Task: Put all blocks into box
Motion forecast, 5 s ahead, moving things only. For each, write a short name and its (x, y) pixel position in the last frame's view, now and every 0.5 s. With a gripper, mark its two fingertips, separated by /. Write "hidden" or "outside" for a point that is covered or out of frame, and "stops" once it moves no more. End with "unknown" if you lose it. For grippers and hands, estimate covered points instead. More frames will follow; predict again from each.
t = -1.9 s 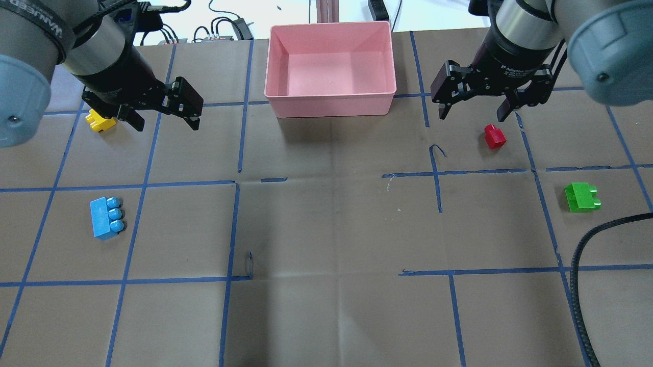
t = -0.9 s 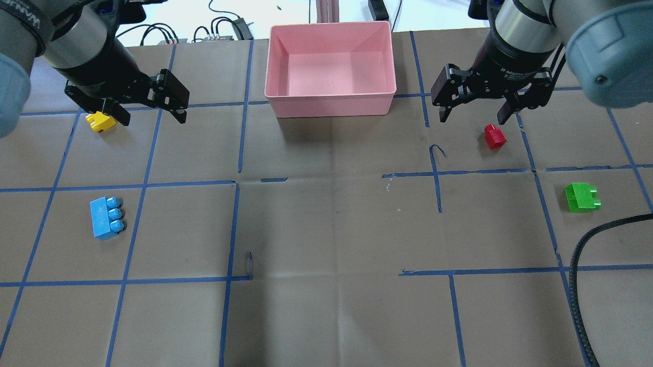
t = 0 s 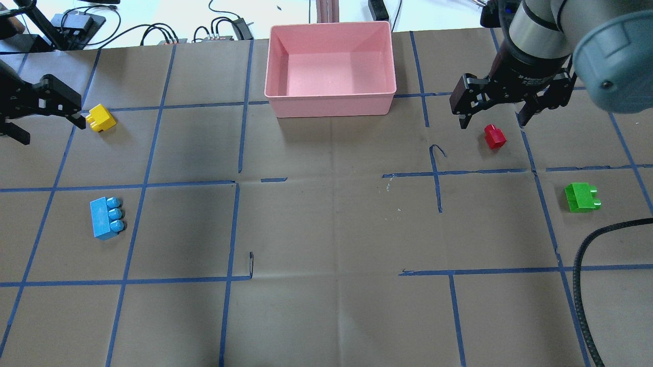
robot's left gripper: (34, 140)/(85, 126) (4, 159)/(52, 148) (1, 177)/(47, 158) (31, 190)/(73, 171) (65, 207)/(101, 189) (78, 210)/(111, 192) (85, 212)/(118, 195) (89, 215)/(122, 198) (93, 220)/(125, 203) (93, 220)/(124, 204) (101, 218)/(122, 207)
robot's right gripper: (465, 124)/(519, 122) (541, 110)/(596, 106) (581, 120)/(632, 118) (581, 159)/(626, 158) (580, 187)/(620, 190) (574, 192)/(614, 194) (569, 196)/(608, 198) stops

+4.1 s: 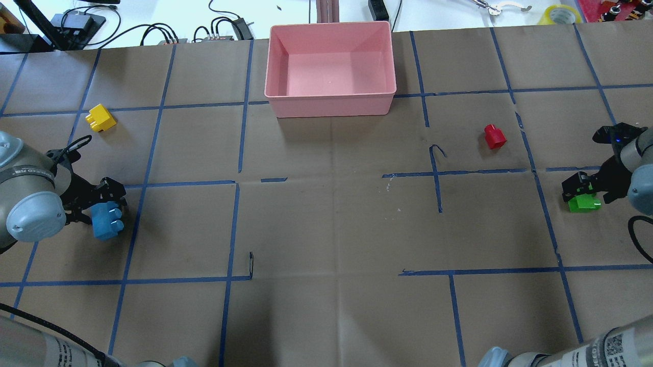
blue block: (107, 217) (105, 215) (102, 213) (96, 206) (89, 155) (107, 85) (200, 47) (252, 43) (285, 54) (317, 65) (315, 72)
green block: (583, 197) (583, 197) (583, 197) (584, 198) (594, 188) (613, 167) (632, 137) (628, 113) (568, 91) (507, 69) (452, 47)
robot's left gripper: (93, 220)/(125, 204) (95, 220)/(123, 205) (101, 217)/(122, 205) (82, 194)/(105, 183) (50, 133)/(76, 125) (109, 78)/(135, 75) (201, 42)/(226, 43) (270, 45)/(294, 46) (305, 62)/(327, 62) (303, 58)/(330, 57) (266, 35)/(302, 32)
robot's right gripper: (568, 196)/(607, 198) (568, 194)/(607, 196) (567, 198)/(603, 200) (571, 198)/(597, 199) (580, 188)/(607, 189) (601, 166)/(629, 166) (616, 138)/(647, 137) (622, 105)/outside (570, 83)/(603, 83) (490, 67)/(517, 72) (451, 43)/(476, 50)

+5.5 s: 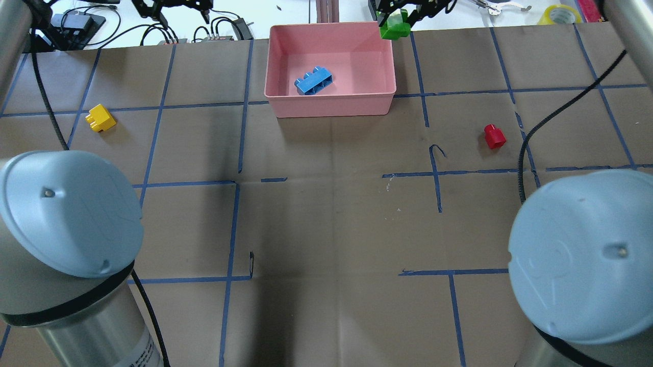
green block: (395, 24) (346, 44) (336, 52) (345, 74) (359, 90) (364, 88) stops
robot's left gripper: (166, 28)/(204, 23) (74, 71)/(110, 59) (32, 94)/(67, 80) (19, 104)/(52, 83) (51, 112)/(80, 91) (72, 115)/(100, 96) (83, 120)/(110, 102) (89, 133)/(115, 114) (86, 133)/(112, 114) (90, 133)/(110, 118) (91, 131)/(109, 119)
robot's right gripper: (379, 24)/(404, 27) (333, 47)/(355, 44) (324, 57)/(345, 53) (318, 54)/(343, 47) (321, 45)/(353, 34) (373, 30)/(410, 18) (459, 44)/(500, 37) (481, 79)/(519, 73) (487, 114)/(522, 109) (485, 135)/(518, 130) (482, 140)/(514, 135)

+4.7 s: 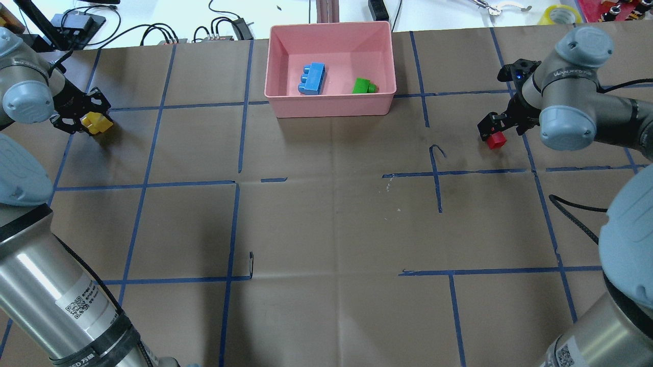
yellow block: (96, 121) (97, 102) (98, 83) (99, 64) (164, 55) (236, 47) (300, 43) (310, 64) stops
red block: (495, 136) (496, 135) (497, 135) (498, 135) (498, 113) (498, 88) (489, 67) (431, 62) (391, 55) (330, 46) (309, 83)
robot's left gripper: (92, 133)/(110, 120) (90, 129)/(107, 117) (75, 107)/(94, 94) (112, 66)/(134, 57) (200, 40)/(223, 35) (267, 36)/(290, 33) (292, 51)/(314, 48) (280, 41)/(314, 36) (221, 28)/(260, 23) (182, 80)/(227, 76) (172, 125)/(221, 123)
robot's right gripper: (484, 137)/(517, 133) (482, 140)/(514, 135) (485, 140)/(507, 136) (493, 132)/(505, 129) (510, 106)/(524, 103) (511, 83)/(526, 82) (466, 68)/(482, 68) (418, 63)/(433, 64) (372, 48)/(387, 50) (321, 46)/(335, 49) (302, 51)/(324, 55)

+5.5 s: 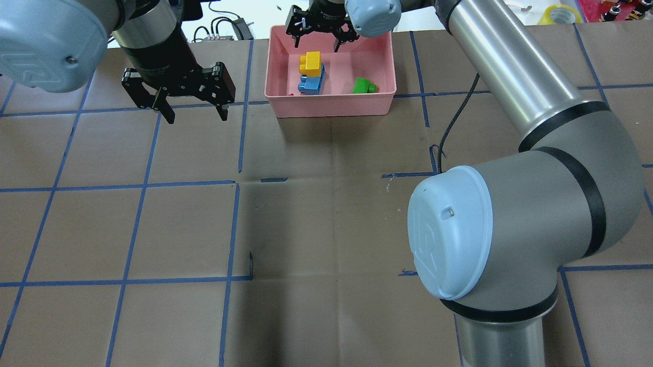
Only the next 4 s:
robot's left gripper: (174, 118)/(222, 115) (157, 113)/(206, 110) (149, 115)/(196, 113) (148, 124)/(198, 122) (148, 119)/(199, 117) (147, 118)/(198, 115) (149, 123)/(200, 120) stops
robot's right gripper: (301, 44)/(337, 48) (354, 33)/(393, 32) (407, 46)/(452, 41) (428, 99)/(478, 92) (451, 143)/(502, 135) (455, 150)/(507, 142) stops

